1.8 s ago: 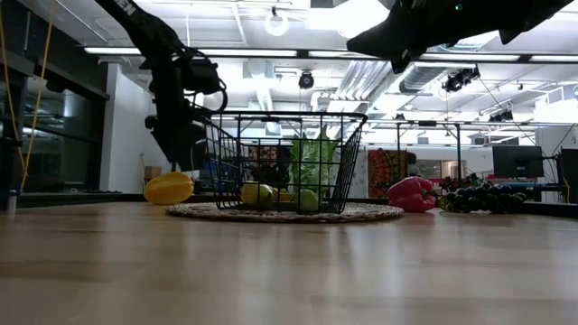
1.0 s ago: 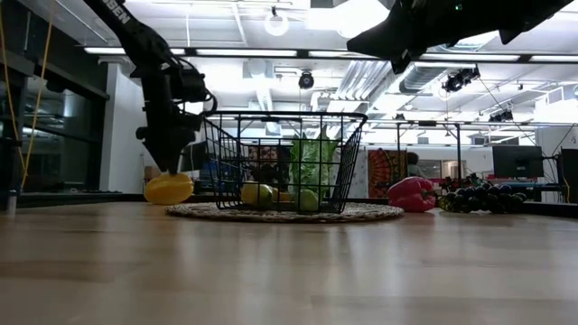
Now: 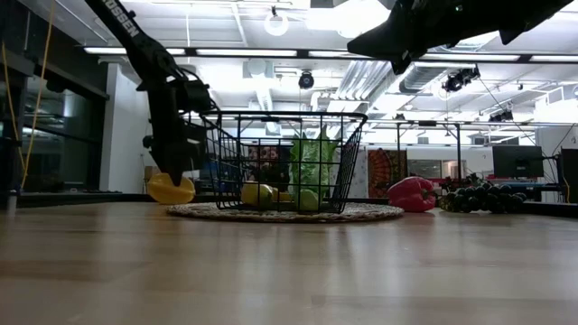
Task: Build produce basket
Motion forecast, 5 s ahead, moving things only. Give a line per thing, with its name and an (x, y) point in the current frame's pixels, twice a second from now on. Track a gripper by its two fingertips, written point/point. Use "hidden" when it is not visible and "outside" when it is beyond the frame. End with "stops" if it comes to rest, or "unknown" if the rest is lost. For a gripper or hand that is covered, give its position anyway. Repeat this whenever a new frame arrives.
yellow bell pepper: (171, 189) (183, 162) (196, 135) (203, 98) (208, 57) (214, 17) (216, 10) (246, 35) (265, 76) (279, 121) (279, 149)
robot's left gripper: (169, 181)/(175, 186) (173, 179)/(174, 179) (194, 139)/(195, 139) (209, 62)/(209, 62) (199, 29)/(199, 28) outside outside (229, 12)/(229, 11) (282, 105)/(282, 105) (283, 123)/(285, 122) (278, 126)/(281, 126)

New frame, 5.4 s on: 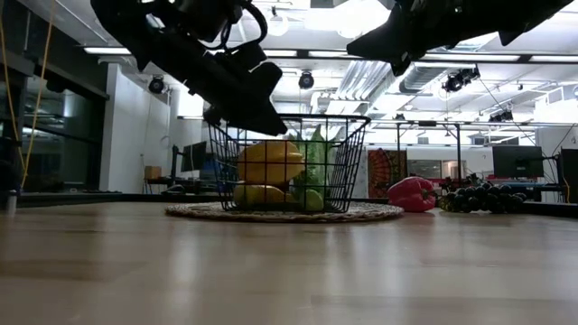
red bell pepper: (412, 194) (412, 194) (412, 194) (412, 194) (412, 194) (412, 194) (412, 194) (412, 194) (412, 194) (412, 194) (402, 169)
robot's left gripper: (278, 134)/(285, 133) (273, 82)/(283, 74) (229, 14)/outside (199, 13)/outside (199, 13)/outside (199, 15)/outside stops
robot's right gripper: (349, 50)/(349, 50) (349, 50)/(349, 50) (348, 50)/(348, 50) (348, 47)/(348, 47) (348, 47)/(348, 47) (354, 90)/(361, 98) (389, 112)/(410, 115) (401, 178)/(423, 177) (399, 204)/(423, 201) (399, 203)/(420, 200) (401, 185)/(414, 182)

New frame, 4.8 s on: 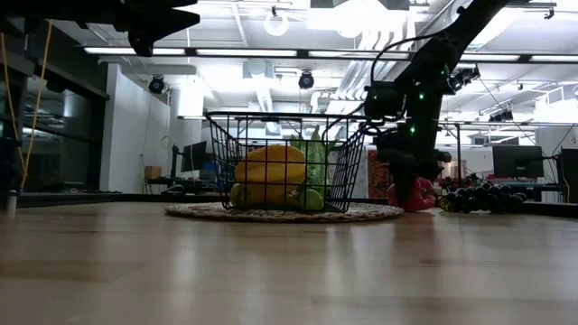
red bell pepper: (412, 194) (388, 131) (386, 38) (386, 36) (344, 72) (303, 107) (270, 135) hidden hidden hidden hidden
robot's right gripper: (403, 202)/(418, 198) (378, 133)/(390, 138) (377, 28)/(373, 49) (377, 28)/(373, 47) (325, 56)/(333, 71) (266, 137)/(282, 142) (263, 142)/(279, 143) (261, 142)/(276, 143) (263, 131)/(278, 130) (322, 60)/(327, 76) (351, 45)/(351, 68)

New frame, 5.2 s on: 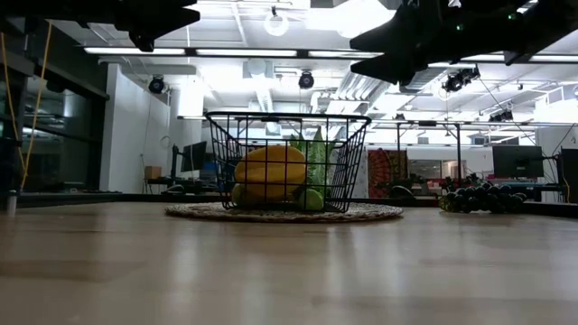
green pear: hidden hidden hidden hidden hidden hidden (571, 147) (427, 84) (333, 26) (308, 35) (292, 73)
robot's left gripper: (199, 13)/outside (199, 13)/outside (199, 18)/(198, 6) (198, 20)/(199, 10) (198, 20)/(199, 10) (198, 20)/(199, 9) (198, 20)/(199, 9) (199, 16)/(197, 3) (198, 2)/outside stops
robot's right gripper: (351, 45)/(351, 68) (419, 54)/(401, 94) outside outside outside outside outside (425, 53)/(412, 54) outside/(328, 6) (321, 13)/(321, 33) (276, 78)/(291, 88)

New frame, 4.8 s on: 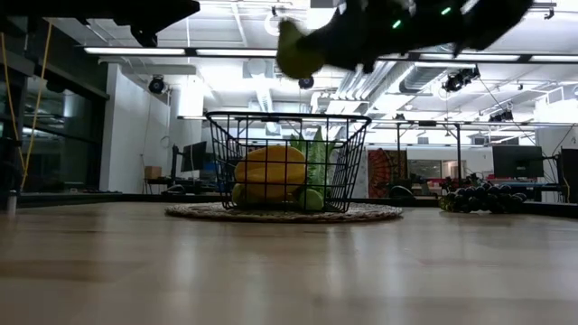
green pear: (299, 51) (277, 116) (270, 138) hidden hidden hidden hidden hidden hidden hidden hidden
robot's left gripper: (199, 3)/outside (199, 6)/outside (199, 7)/outside (199, 7)/outside (199, 11)/outside (199, 12)/outside (199, 12)/outside (200, 15)/outside (200, 24)/outside stops
robot's right gripper: (299, 43)/(311, 58) (263, 127)/(283, 129) (264, 133)/(285, 136) (269, 129)/(289, 131) (326, 53)/(333, 74) (350, 28)/(349, 55) (351, 34)/(349, 58) (351, 34)/(349, 59) stops

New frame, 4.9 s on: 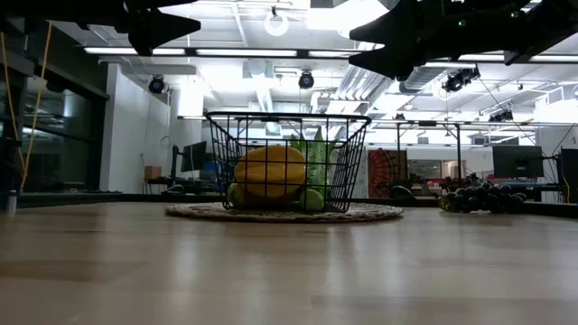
dark purple eggplant: hidden hidden hidden hidden hidden hidden hidden hidden hidden (126, 7) (184, 22)
robot's left gripper: (200, 23)/outside (200, 22)/outside (202, 18)/outside (141, 75)/(99, 32) outside outside outside outside outside (141, 12)/(124, 3) (207, 27)/(198, 7)
robot's right gripper: (351, 36)/(349, 60) (351, 42)/(350, 65) (351, 42)/(350, 65) (351, 40)/(349, 63) (351, 41)/(349, 64) (351, 43)/(350, 67) (351, 45)/(350, 69) stops

